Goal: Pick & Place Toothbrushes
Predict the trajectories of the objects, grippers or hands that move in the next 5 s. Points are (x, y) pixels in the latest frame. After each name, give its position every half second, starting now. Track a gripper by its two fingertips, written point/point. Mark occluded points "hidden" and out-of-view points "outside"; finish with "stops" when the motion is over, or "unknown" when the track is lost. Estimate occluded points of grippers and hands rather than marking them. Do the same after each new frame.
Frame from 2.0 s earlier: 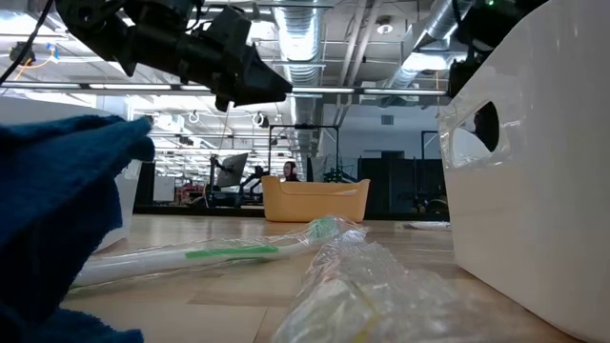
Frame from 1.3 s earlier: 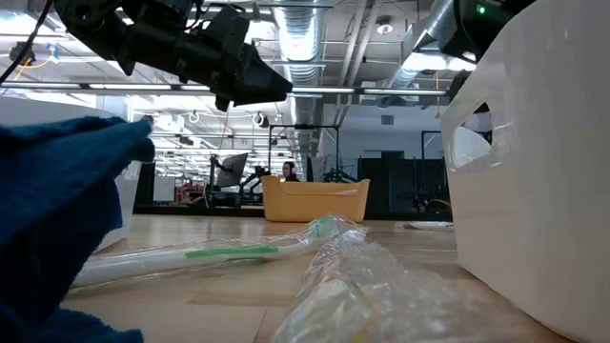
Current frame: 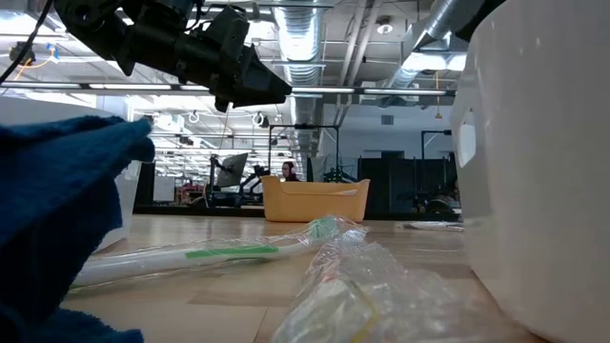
robot's right gripper: (563, 188)/(560, 188) (536, 190)/(535, 190) (483, 184)/(482, 185) (494, 189)/(493, 190) (500, 191)/(498, 191) (508, 195)/(495, 196) (507, 195)/(491, 196) (477, 196)/(482, 198) (473, 196)/(478, 197) (471, 194)/(476, 196) (477, 201)/(487, 203)

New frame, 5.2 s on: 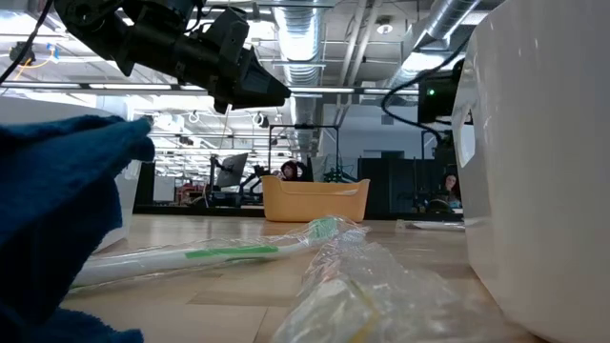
wrapped white toothbrush: (452, 226) (452, 225) (452, 225) (456, 202) (460, 173) (410, 133) (359, 92) (342, 133) (319, 148) (322, 171) (324, 195)
robot's left gripper: (285, 100)/(290, 94) (285, 101)/(290, 94) (284, 101)/(290, 94) (284, 102)/(289, 96) (284, 102)/(289, 96) (284, 102)/(289, 96) (284, 102)/(289, 96) (279, 115)/(284, 110) (274, 126)/(279, 121) stops
robot's right gripper: (486, 222)/(497, 221) (481, 222)/(488, 222) (484, 224)/(485, 224) (472, 205)/(472, 205) (454, 162)/(454, 162) (404, 95)/(404, 95) (356, 76)/(356, 76) (329, 116)/(329, 116) (306, 129)/(306, 129) (308, 156)/(308, 156) (308, 156)/(306, 154)

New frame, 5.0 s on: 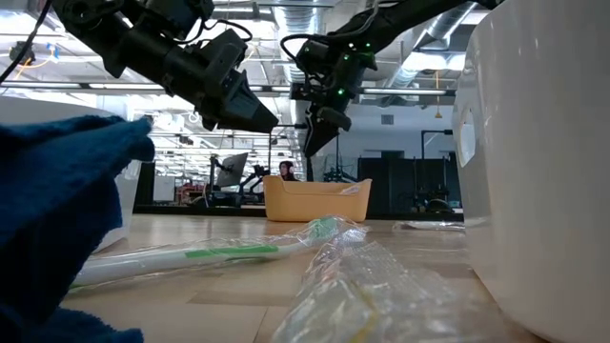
wrapped purple and white toothbrush: (437, 225) (437, 225) (437, 225) (437, 225) (437, 225) (438, 225) (441, 225) (444, 221) (425, 198) (374, 146) (339, 125)
robot's right gripper: (308, 156)/(306, 154) (341, 123)/(339, 118) (382, 87)/(381, 91) (462, 160)/(466, 163) (476, 185)/(486, 187) (470, 211)/(481, 214) (478, 235)/(488, 237) (474, 233)/(475, 233) (454, 208)/(455, 208) (390, 145)/(390, 145) (331, 92)/(332, 92)

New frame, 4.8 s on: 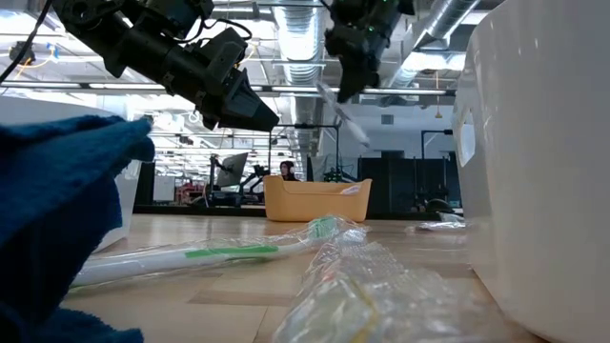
wrapped purple and white toothbrush: (343, 114) (334, 141) (323, 164) (324, 164) (327, 150) (326, 154) (322, 159) (315, 165) (307, 171) (313, 188) (315, 196)
robot's left gripper: (273, 127)/(278, 122) (273, 127)/(278, 122) (271, 131)/(275, 126) (268, 135)/(273, 130) (268, 136)/(272, 131) (267, 137)/(271, 133) (266, 138)/(271, 134) (266, 138)/(271, 134) (266, 139)/(271, 134) (266, 139)/(270, 134) (263, 143)/(267, 139)
robot's right gripper: (342, 103)/(342, 104) (331, 107)/(331, 107) (321, 154)/(321, 154) (320, 162)/(320, 162) (319, 130)/(319, 130) (314, 131)/(314, 131) (321, 150)/(321, 150) (312, 156)/(312, 156) (310, 162)/(310, 162) (317, 187)/(317, 187) (313, 183)/(313, 182)

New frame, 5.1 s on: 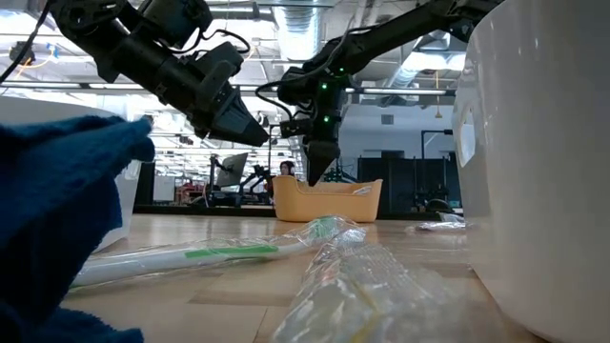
robot's left gripper: (263, 143)/(267, 139) (263, 142)/(268, 138) (264, 141)/(268, 137) (272, 129)/(277, 122) (291, 80)/(294, 67) (307, 20)/(309, 3) (311, 23)/(313, 5) (311, 20)/(313, 2) (311, 17)/outside (311, 8)/outside outside
robot's right gripper: (313, 183)/(312, 182) (323, 152)/(322, 148) (368, 71)/(368, 71) (394, 86)/(394, 87) (400, 114)/(401, 115) (435, 157)/(436, 157) (457, 174)/(458, 174) (478, 194)/(483, 194) (477, 206)/(494, 207) (473, 219)/(491, 220) (476, 230)/(493, 229)

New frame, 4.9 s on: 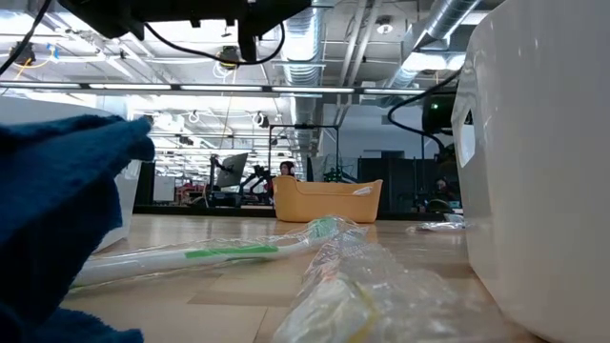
wrapped blue and white toothbrush: (475, 222) (470, 221) (453, 222) (427, 196) (388, 134) (366, 51) (362, 6) (344, 3) (344, 3) (320, 3) (315, 3)
robot's right gripper: (480, 235)/(497, 233) (468, 226)/(480, 226) (465, 223)/(466, 223) (434, 199)/(434, 199) (383, 154)/(383, 154) (357, 35)/(357, 35) outside outside outside outside outside

